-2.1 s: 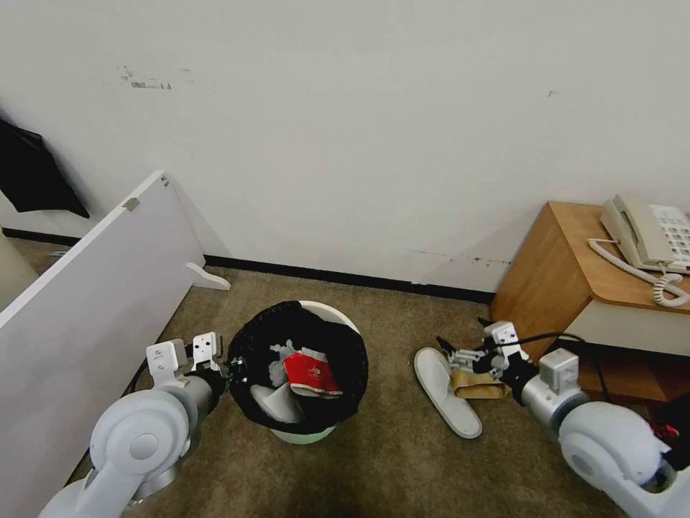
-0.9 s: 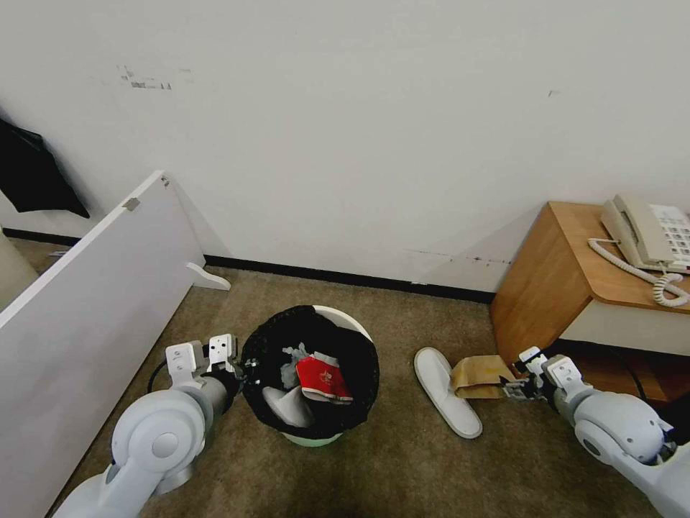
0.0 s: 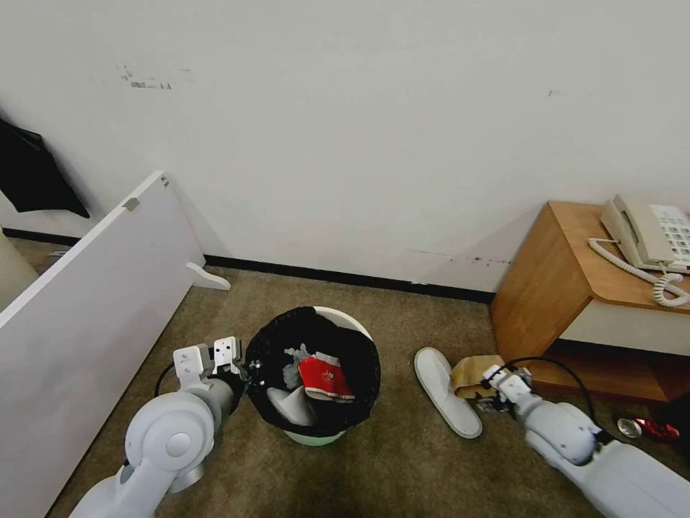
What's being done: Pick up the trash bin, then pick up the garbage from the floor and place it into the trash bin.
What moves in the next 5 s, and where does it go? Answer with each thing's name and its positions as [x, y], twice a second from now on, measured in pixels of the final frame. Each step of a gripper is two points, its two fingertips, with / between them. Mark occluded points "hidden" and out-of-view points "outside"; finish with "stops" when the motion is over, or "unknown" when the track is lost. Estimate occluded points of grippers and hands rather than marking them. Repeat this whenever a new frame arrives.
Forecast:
brown paper bag: [483, 377] [483, 377] [483, 377] [483, 377] [484, 377] [486, 376] [486, 373] [483, 366] [485, 359] [497, 344] [514, 322]
robot's right gripper: [509, 369]/[478, 393] [474, 366]/[448, 392] [484, 371]/[459, 398] [488, 367]/[463, 393] [480, 364]/[457, 391] [485, 366]/[463, 392] [488, 369]/[471, 388] [486, 369]/[483, 373] [490, 366]/[490, 366] [503, 358]/[502, 358] [518, 330]/[518, 331]

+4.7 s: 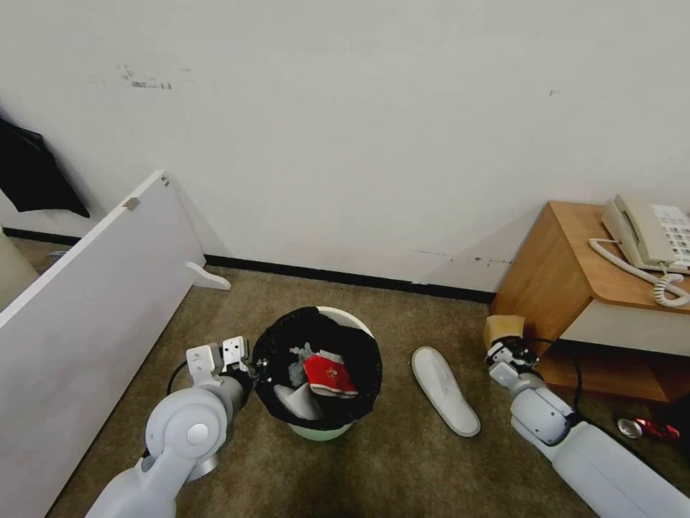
trash bin with black liner: [317, 371] [318, 370] [321, 368] [334, 366] [351, 366] [370, 362] [389, 352] [394, 346] [396, 342] [400, 338] [394, 342]
brown paper bag: [503, 336] [521, 313] [532, 288] [508, 264] [491, 238] [477, 216] [455, 222] [434, 242] [413, 263] [401, 278] [405, 285]
robot's left gripper: [268, 361]/[269, 361] [267, 359]/[268, 358] [272, 358]/[272, 358] [283, 352]/[284, 351] [301, 348]/[301, 348] [322, 345]/[323, 345] [338, 333]/[339, 333] [344, 320]/[345, 320] [345, 319]/[346, 319] [349, 317]/[350, 317] [339, 320]/[340, 320]
robot's right gripper: [510, 347]/[510, 347] [523, 322]/[523, 322] [543, 303]/[543, 303] [515, 278]/[515, 278] [498, 250]/[497, 250] [483, 226]/[483, 226] [461, 231]/[461, 231] [434, 257]/[434, 258] [416, 278]/[416, 279] [399, 291]/[399, 291] [407, 297]/[407, 297]

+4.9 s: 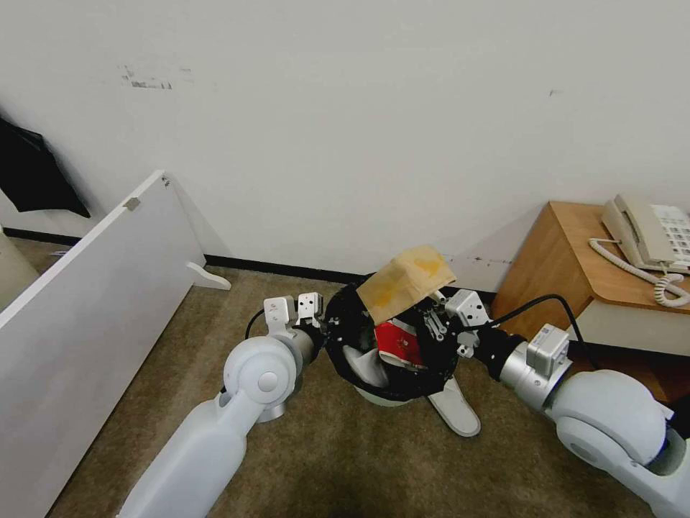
trash bin with black liner: [394, 341] [398, 348] [403, 353] [404, 353] [403, 354] [409, 359] [412, 362] [403, 359] [384, 360] [365, 366] [332, 359]
brown paper bag: [405, 283] [401, 294] [397, 304] [395, 313] [394, 319] [389, 317] [386, 318] [386, 326] [376, 337] [356, 341] [322, 336]
robot's left gripper: [340, 319]/[341, 319] [338, 326]/[339, 326] [352, 332]/[353, 332] [351, 333]/[351, 333] [348, 333]/[349, 333] [353, 341]/[354, 341] [358, 349]/[358, 348] [351, 346]/[352, 345] [333, 346]/[334, 346] [323, 358]/[324, 357] [275, 349]/[276, 349]
robot's right gripper: [406, 294]/[406, 294] [406, 303]/[405, 303] [398, 314]/[398, 314] [396, 323]/[395, 323] [401, 320]/[391, 331] [408, 313]/[383, 343] [419, 296]/[389, 335] [421, 299]/[391, 344] [411, 314]/[383, 360] [431, 259]/[393, 299] [440, 258]/[399, 287]

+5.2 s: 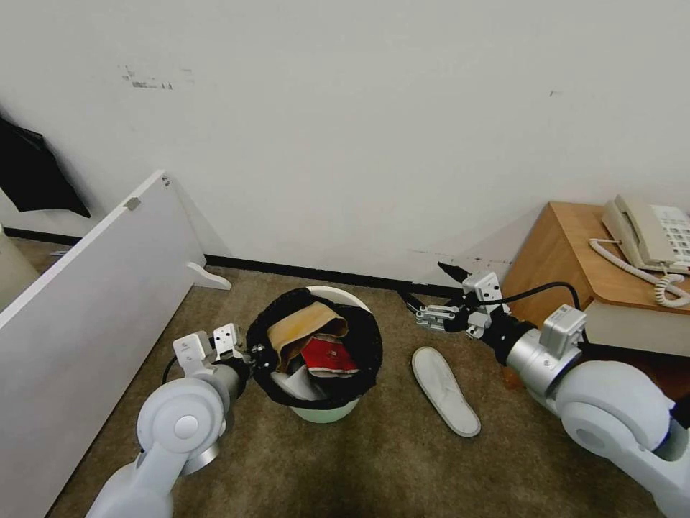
trash bin with black liner: [315, 353] [306, 350] [321, 355] [327, 358] [322, 356] [327, 361] [329, 363] stops
brown paper bag: [305, 331] [298, 328] [313, 332] [318, 335] [314, 333] [318, 337] [321, 339] stops
robot's left gripper: [264, 347]/[265, 347] [255, 344]/[256, 344] [270, 347]/[271, 347] [275, 349]/[276, 348] [271, 348]/[272, 348] [276, 353]/[277, 352] stops
robot's right gripper: [442, 266]/[401, 291] [450, 294]/[410, 309] [451, 325]/[411, 329] [448, 359]/[407, 355] [436, 365]/[396, 358] [450, 368]/[412, 359] [472, 381]/[433, 372] [482, 391]/[443, 382] [479, 389]/[441, 381] [472, 383]/[434, 376] [468, 375]/[432, 369]

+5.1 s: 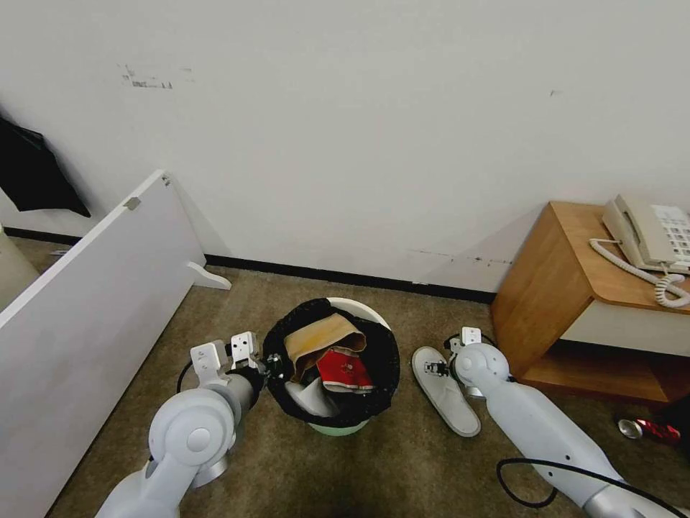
trash bin with black liner: [331, 366] [331, 367] [327, 365] [326, 367] [328, 369] [329, 369] [330, 369] [331, 368] [334, 365] [337, 362] [348, 356]
brown paper bag: [322, 342] [322, 343] [319, 342] [317, 343] [319, 344] [320, 345] [321, 345] [323, 344] [327, 342] [331, 339] [342, 332]
white slipper: [445, 392] [445, 392] [445, 392] [441, 387] [442, 390] [442, 390] [443, 390] [453, 387] [474, 380] [495, 373] [498, 346]
robot's left gripper: [280, 355]/[281, 355] [280, 357]/[281, 356] [277, 356]/[278, 356] [274, 358]/[275, 358] [276, 359]/[277, 359] [277, 359]/[278, 359] [277, 360]/[278, 360] [280, 361]/[281, 360] [287, 357]/[288, 357] [287, 350]/[288, 350] [295, 336]/[296, 336]
robot's right gripper: [465, 373]/[429, 367] [465, 370]/[429, 365] [450, 372]/[415, 370] [435, 371]/[400, 369] [448, 371]/[412, 369] [443, 372]/[419, 371] [433, 374]/[428, 374] [436, 376]/[436, 376] [456, 363]/[456, 363] [484, 357]/[484, 357] [493, 326]/[493, 326]

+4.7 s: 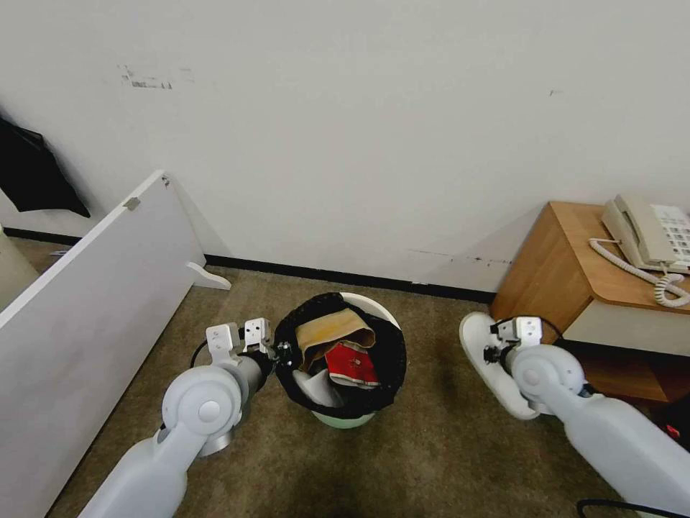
trash bin with black liner: [341, 359] [353, 353] [367, 351] [388, 355] [408, 359] [414, 363] [408, 366] [405, 360] [401, 358] [395, 361] [389, 357]
brown paper bag: [334, 336] [347, 330] [362, 327] [382, 331] [400, 335] [406, 337] [400, 341] [394, 338] [390, 336] [385, 335] [382, 331]
white slipper: [499, 366] [496, 332] [492, 300] [470, 277] [430, 265] [398, 256] [394, 271] [396, 295] [389, 314] [381, 325] [382, 329]
robot's left gripper: [290, 344]/[291, 344] [301, 332]/[302, 332] [318, 330]/[319, 330] [339, 334]/[339, 334] [359, 338]/[360, 338] [362, 338]/[362, 338] [357, 345]/[357, 345] [350, 344]/[351, 344] [346, 341]/[347, 341] [345, 345]/[345, 345] [336, 345]/[337, 344]
robot's right gripper: [491, 348]/[491, 348] [493, 314]/[493, 314] [484, 283]/[484, 283] [465, 257]/[465, 257] [426, 252]/[426, 252] [403, 244]/[403, 244] [391, 258]/[391, 258] [396, 276]/[395, 276] [382, 304]/[382, 304] [377, 312]/[377, 312] [379, 315]/[378, 315]

